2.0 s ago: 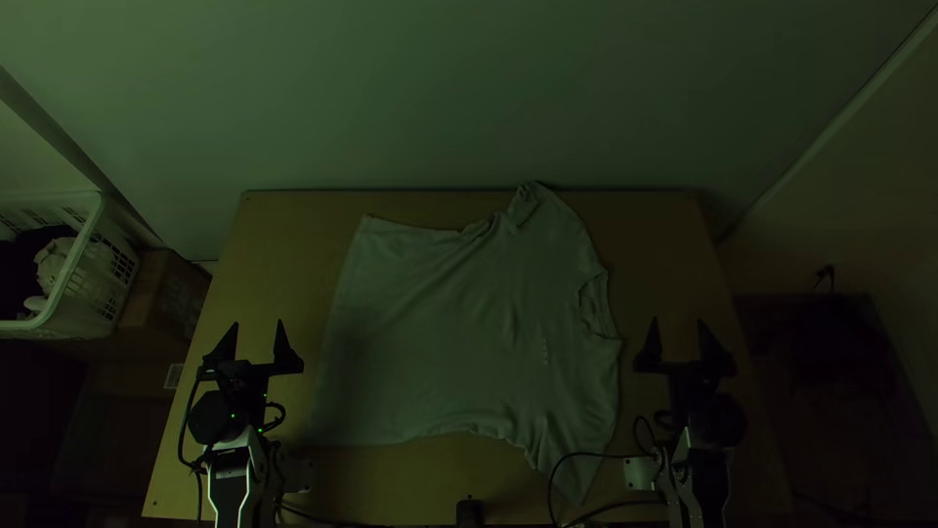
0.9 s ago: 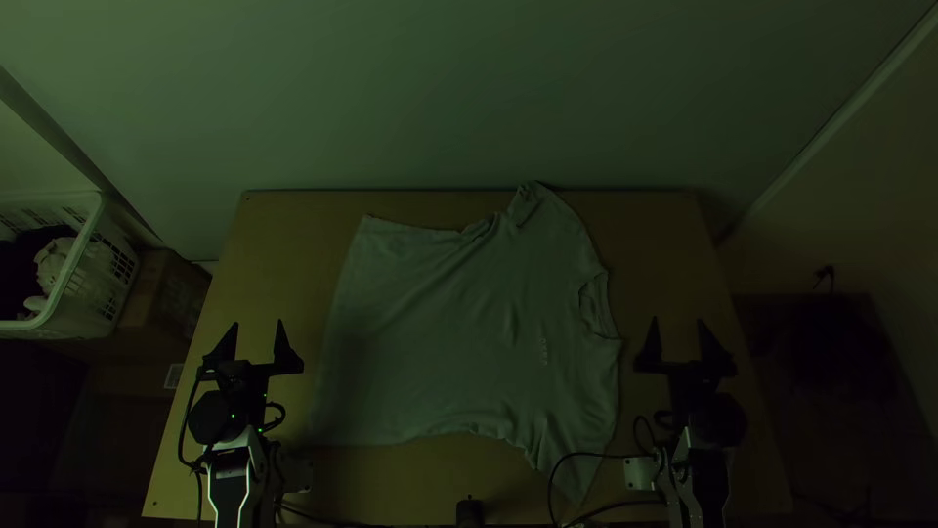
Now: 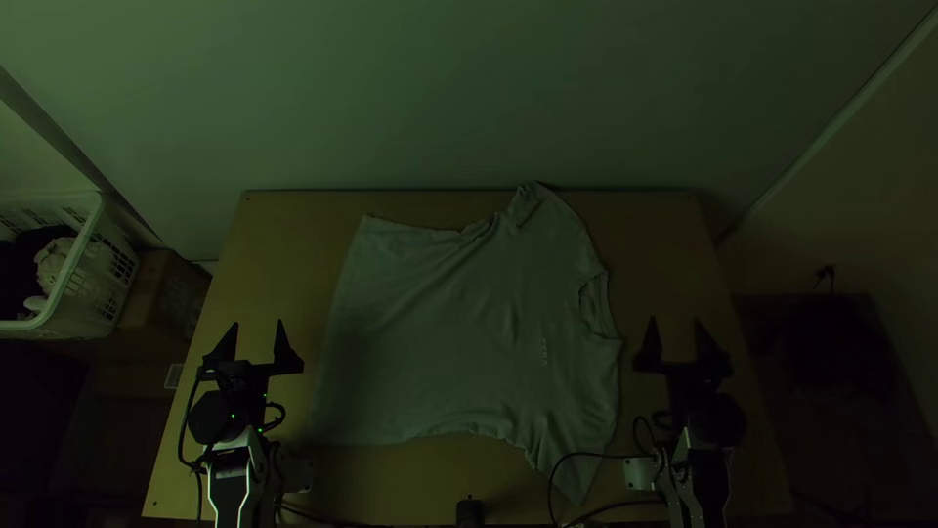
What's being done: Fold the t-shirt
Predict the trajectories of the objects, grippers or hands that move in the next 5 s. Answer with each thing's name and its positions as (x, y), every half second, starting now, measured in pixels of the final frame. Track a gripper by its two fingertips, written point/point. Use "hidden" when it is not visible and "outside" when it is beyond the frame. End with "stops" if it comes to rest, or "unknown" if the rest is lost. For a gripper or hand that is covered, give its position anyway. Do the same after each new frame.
robot's left gripper: (237, 323)/(286, 320) (237, 322)/(285, 319) (216, 293)/(270, 291) (194, 216)/(253, 216) (233, 164)/(288, 169) (286, 153)/(332, 157) (315, 184)/(354, 186) (336, 199)/(371, 202) (342, 211)/(376, 214) (343, 217)/(377, 222) (352, 218)/(385, 223)
robot's right gripper: (650, 315)/(696, 318) (654, 311)/(701, 314) (675, 276)/(727, 279) (689, 213)/(745, 217) (672, 166)/(726, 168) (624, 154)/(672, 152) (601, 160)/(643, 160) (593, 169)/(632, 172) (593, 173)/(631, 178) stops

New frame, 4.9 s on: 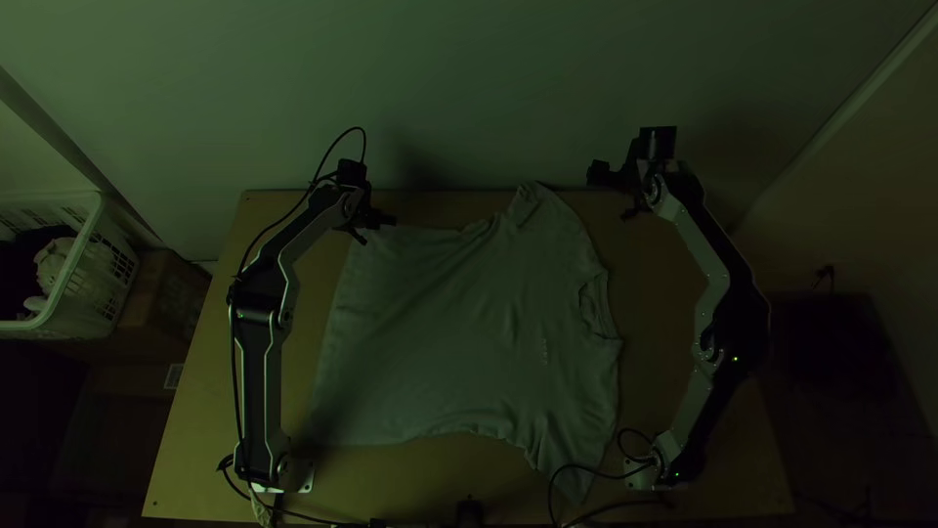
light grey t-shirt: (475, 334) (474, 333) (474, 332) (473, 331) (472, 331) (471, 324) (469, 315) (469, 318) (469, 324) (469, 330) (469, 337)
robot's left gripper: (351, 218)/(384, 223) (349, 216)/(383, 222) (335, 208)/(371, 212) (335, 209)/(370, 213) (334, 208)/(370, 212) (324, 203)/(360, 204) (339, 181)/(339, 181) (342, 201)/(342, 201) (341, 219)/(341, 219) (333, 230)/(333, 230) (331, 248)/(331, 248)
robot's right gripper: (591, 170)/(628, 178) (583, 169)/(617, 179) (563, 193)/(596, 201) (560, 207)/(592, 214) (560, 210)/(592, 217) (569, 205)/(601, 212) (573, 188)/(605, 196) (578, 201)/(613, 208) (581, 217)/(617, 222) (585, 236)/(622, 241) (589, 268)/(627, 273)

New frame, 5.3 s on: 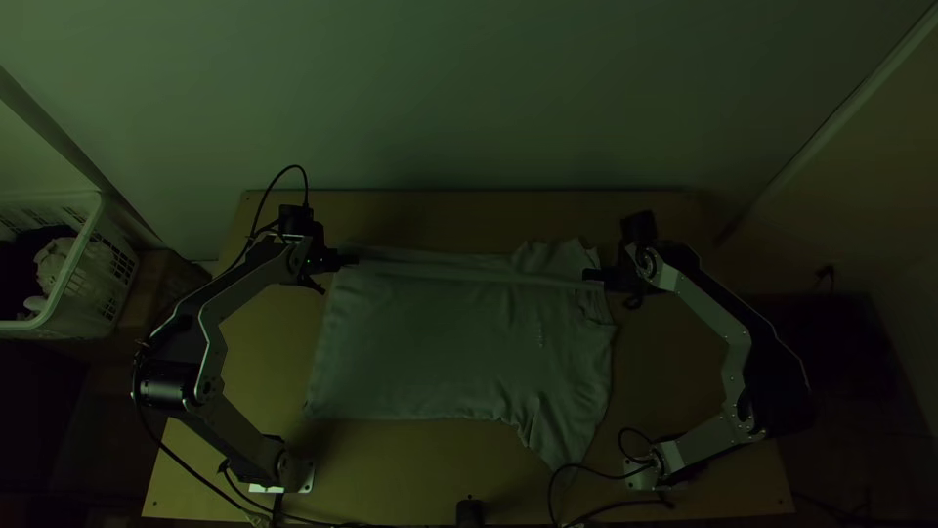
robot's left gripper: (331, 259)/(331, 259) (309, 261)/(347, 261) (290, 265)/(331, 267) (270, 323)/(314, 331) (263, 385)/(306, 394) (271, 404)/(312, 417) (280, 403)/(319, 418) (288, 406)/(324, 425) (285, 406)/(323, 421) (283, 403)/(321, 417) (281, 401)/(319, 415)
robot's right gripper: (591, 281)/(629, 285) (600, 275)/(639, 280) (618, 277)/(661, 283) (616, 323)/(662, 328) (607, 376)/(651, 379) (600, 398)/(644, 400) (594, 402)/(639, 402) (593, 408)/(637, 408) (589, 416)/(632, 414) (577, 419)/(619, 414) (562, 425)/(602, 417)

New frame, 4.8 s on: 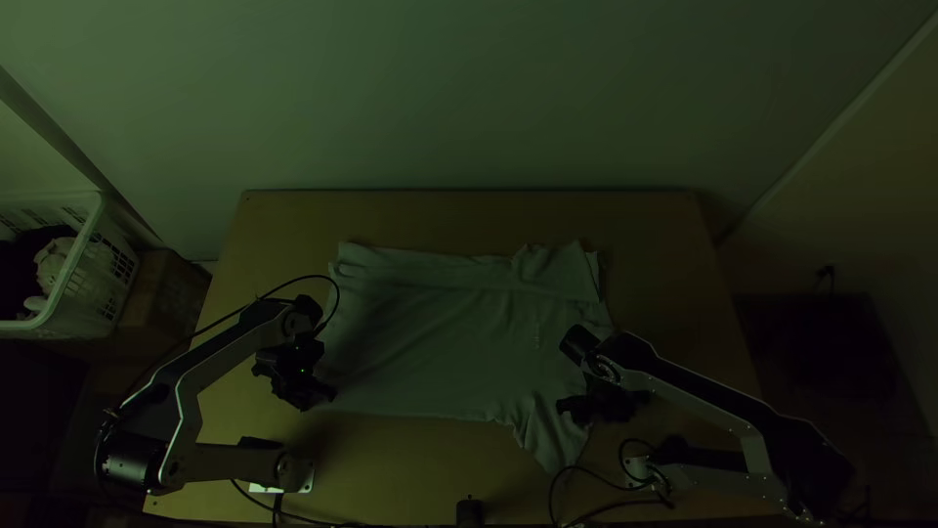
light grey t-shirt: (466, 339) (466, 336) (473, 327) (472, 313) (470, 300) (469, 289) stops
robot's left gripper: (281, 402)/(319, 415) (283, 388)/(321, 401) (288, 351)/(327, 361) (291, 311)/(330, 319) (300, 271)/(338, 279) (310, 248)/(347, 255) (320, 245)/(355, 247) (313, 239)/(342, 227) (304, 255)/(323, 240) (311, 273)/(328, 261) (332, 276)/(349, 267)
robot's right gripper: (570, 424)/(611, 418) (560, 415)/(600, 408) (574, 387)/(616, 385) (583, 342)/(625, 343) (580, 299)/(621, 301) (577, 270)/(616, 274) (578, 250)/(614, 254) (599, 218)/(638, 224) (623, 160)/(665, 172) (613, 164)/(656, 174) (615, 161)/(659, 171)

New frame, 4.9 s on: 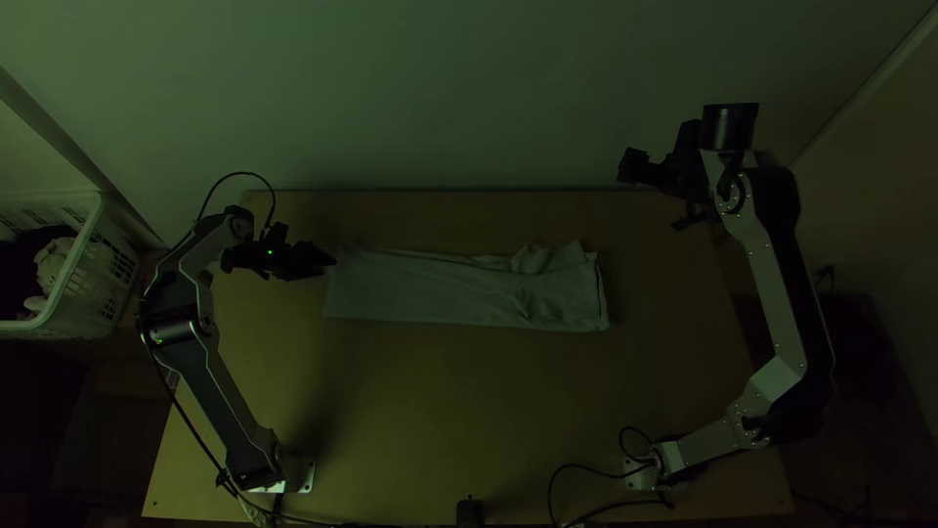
light grey t-shirt: (469, 287) (470, 287) (459, 288) (411, 291) (372, 291) (360, 291) (388, 290) (403, 289) stops
robot's left gripper: (322, 275)/(339, 264) (362, 277)/(384, 271) (353, 279)/(381, 273) (283, 283)/(316, 277) (212, 280)/(253, 277) (260, 261)/(304, 273) (330, 245)/(372, 260) (395, 256)/(433, 272) (429, 253)/(467, 268) (377, 209)/(422, 218) (275, 180)/(328, 180)
robot's right gripper: (615, 161)/(658, 172) (612, 169)/(656, 178) (610, 191)/(654, 200) (607, 202)/(651, 210) (613, 201)/(657, 209) (627, 214)/(672, 223) (635, 234)/(681, 242) (635, 251)/(679, 260) (631, 257)/(674, 266) (632, 235)/(677, 240) (664, 184)/(716, 187)

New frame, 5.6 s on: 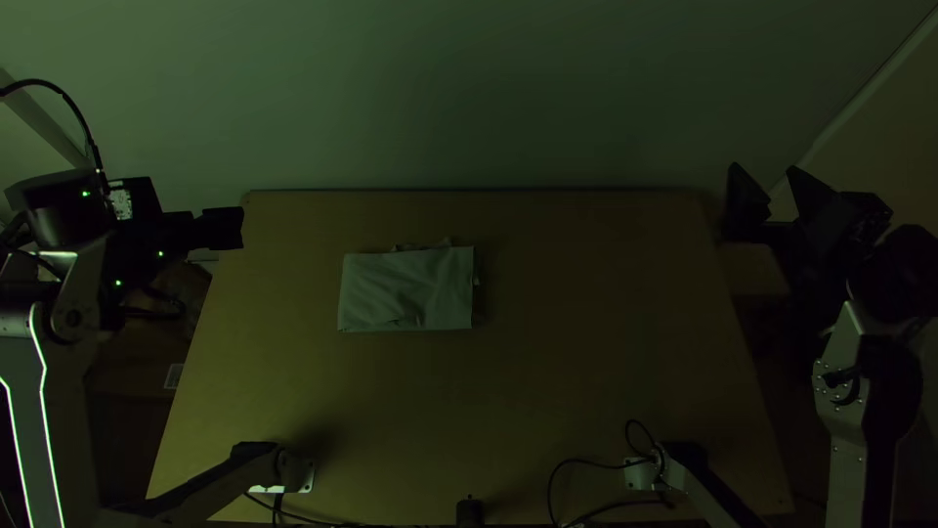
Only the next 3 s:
robot's left gripper: (188, 210)/(248, 205) (201, 266)/(258, 263) (231, 313)/(283, 314) (247, 320)/(295, 321) (253, 324)/(300, 325) (261, 326)/(307, 329) (261, 326)/(307, 329)
robot's right gripper: (726, 157)/(790, 161) (726, 218)/(794, 218) (688, 263)/(749, 260) (662, 286)/(715, 284) (646, 314)/(695, 312) (650, 318)/(697, 319) (650, 318)/(697, 319)

